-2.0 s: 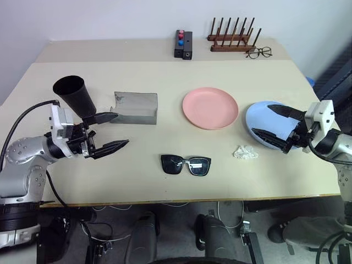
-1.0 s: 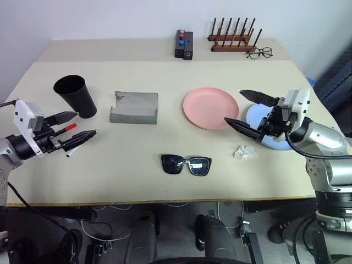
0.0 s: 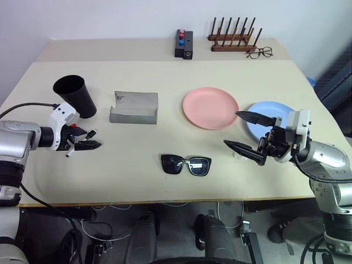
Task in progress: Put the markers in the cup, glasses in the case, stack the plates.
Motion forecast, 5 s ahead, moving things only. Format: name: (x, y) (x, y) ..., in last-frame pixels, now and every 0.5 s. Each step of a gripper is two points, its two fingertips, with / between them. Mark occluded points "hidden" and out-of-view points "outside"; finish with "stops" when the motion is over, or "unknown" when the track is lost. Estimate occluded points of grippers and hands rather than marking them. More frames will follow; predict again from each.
white marker with black cap: (82, 143) (84, 144) (87, 134) (65, 66) (56, 52) (59, 58) (64, 72) (65, 74) (70, 92) hidden hidden
left gripper: (87, 133)/(102, 144) (95, 136)/(97, 137) (97, 125)/(100, 127) (63, 50)/(67, 52) (51, 34)/(56, 36) (53, 43)/(57, 45) (58, 59)/(63, 60) (60, 62)/(64, 63) (51, 62)/(67, 63) (41, 65)/(66, 68) (31, 87)/(53, 99)
right gripper: (235, 113)/(223, 141) (238, 111)/(225, 139) (238, 107)/(224, 134) (236, 103)/(223, 131) (236, 106)/(223, 134) (240, 108)/(225, 136) (243, 108)/(229, 135) (243, 108)/(229, 135) (244, 107)/(229, 134) (243, 106)/(228, 134) (236, 103)/(223, 132)

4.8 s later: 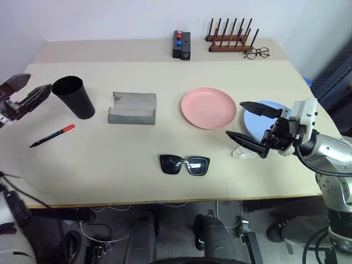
black marker with red cap: (54, 135) (54, 135) (54, 135) (56, 137) (58, 139) (52, 133) (48, 126) stops
left gripper: (30, 75)/(52, 85) (33, 106)/(55, 121) (54, 122)/(74, 134) (63, 129)/(73, 135) (67, 132)/(71, 135) (64, 129)/(74, 133) (54, 127)/(72, 134) (38, 124)/(62, 133) (13, 124)/(40, 130) (8, 124)/(35, 129) (18, 128)/(46, 132)
right gripper: (239, 103)/(225, 131) (232, 103)/(220, 132) (232, 105)/(220, 133) (235, 104)/(222, 132) (236, 102)/(222, 130) (236, 101)/(222, 130) (235, 102)/(221, 130) (235, 102)/(221, 130) (236, 104)/(222, 132) stops

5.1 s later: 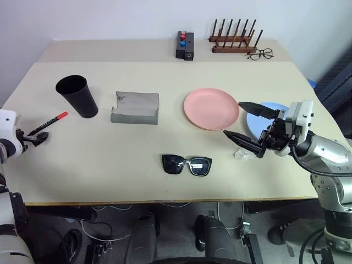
black marker with red cap: (47, 124) (47, 124) (54, 121) (67, 118) (67, 118) (66, 117) (53, 125) (56, 140) (69, 154) (75, 149) (79, 139)
left gripper: (20, 129)/(48, 133) (0, 124)/(19, 127) (7, 131)/(32, 134) (30, 119)/(56, 127) (50, 113)/(73, 112) (61, 116)/(71, 117) (53, 125)/(56, 127) (59, 136)/(62, 138) (83, 144)/(86, 146) (88, 137)/(91, 139) (88, 126)/(91, 128)

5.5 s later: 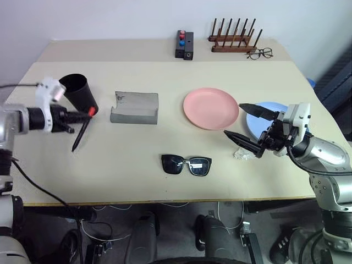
black marker with red cap: (83, 129) (77, 80) (65, 63) (77, 82) (84, 94) stops
grey glasses case: (135, 108) (135, 108) (135, 108) (135, 108) (135, 108) (135, 108) (137, 108) (137, 108) (132, 118) (127, 136) (135, 156)
left gripper: (89, 114)/(91, 117) (76, 65)/(80, 68) (60, 48)/(64, 50) (50, 49)/(71, 54) (69, 62)/(89, 75) (107, 80)/(121, 100) (137, 96)/(148, 114) (144, 115)/(150, 123) (139, 125)/(143, 130) (133, 146)/(136, 150) (141, 168)/(144, 176)
right gripper: (239, 105)/(224, 131) (237, 104)/(223, 131) (238, 103)/(224, 130) (240, 103)/(226, 130) (240, 104)/(227, 130) (231, 104)/(219, 130) (238, 108)/(224, 133) stops

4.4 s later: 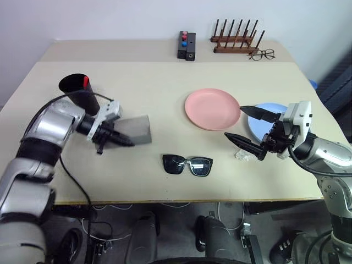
grey glasses case: (125, 132) (133, 152) (136, 160) (136, 160) (136, 160) (136, 160) (136, 160) (136, 160) (136, 160) (136, 160) (135, 163)
black sunglasses: (186, 165) (186, 165) (186, 165) (186, 165) (186, 165) (190, 165) (191, 155) (191, 145) (188, 133) (151, 139) (135, 154)
left gripper: (131, 141)/(135, 145) (140, 163)/(143, 171) (147, 161)/(148, 178) (177, 147)/(175, 169) (193, 153)/(184, 173) (196, 158)/(189, 172) (195, 149)/(191, 160) (195, 141)/(193, 148) (191, 129)/(191, 134) (155, 133)/(156, 138) (139, 150)/(140, 154)
right gripper: (240, 108)/(224, 133) (239, 107)/(224, 133) (239, 107)/(224, 132) (245, 115)/(230, 142) (252, 126)/(238, 156) (255, 131)/(240, 160) (255, 128)/(239, 157) (254, 125)/(238, 153) (253, 121)/(237, 149) (251, 120)/(235, 148) (249, 120)/(234, 147)

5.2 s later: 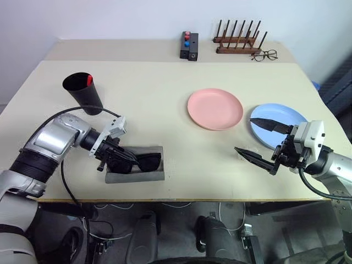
grey glasses case: (135, 164) (135, 163) (136, 169) (136, 169) (136, 169) (136, 169) (136, 169) (136, 169) (136, 173) (136, 177) (136, 177)
black sunglasses: (134, 163) (135, 170) (138, 175) (138, 173) (137, 171) (137, 171) (137, 171) (137, 171) (137, 171) hidden hidden
left gripper: (137, 160)/(139, 164) (140, 168)/(142, 172) (144, 172)/(145, 177) (141, 168)/(139, 181) (139, 165)/(134, 185) (138, 152)/(134, 169) (136, 134)/(135, 143) (135, 130)/(135, 134) (139, 153)/(139, 157) (141, 169)/(140, 173) (141, 140)/(139, 156)
right gripper: (249, 119)/(234, 147) (250, 120)/(234, 148) (250, 120)/(235, 147) (250, 119)/(235, 147) (250, 118)/(234, 146) (249, 118)/(234, 145) (248, 117)/(233, 145) (248, 117)/(233, 145) (248, 117)/(233, 145) (249, 118)/(233, 145) (251, 112)/(234, 139)

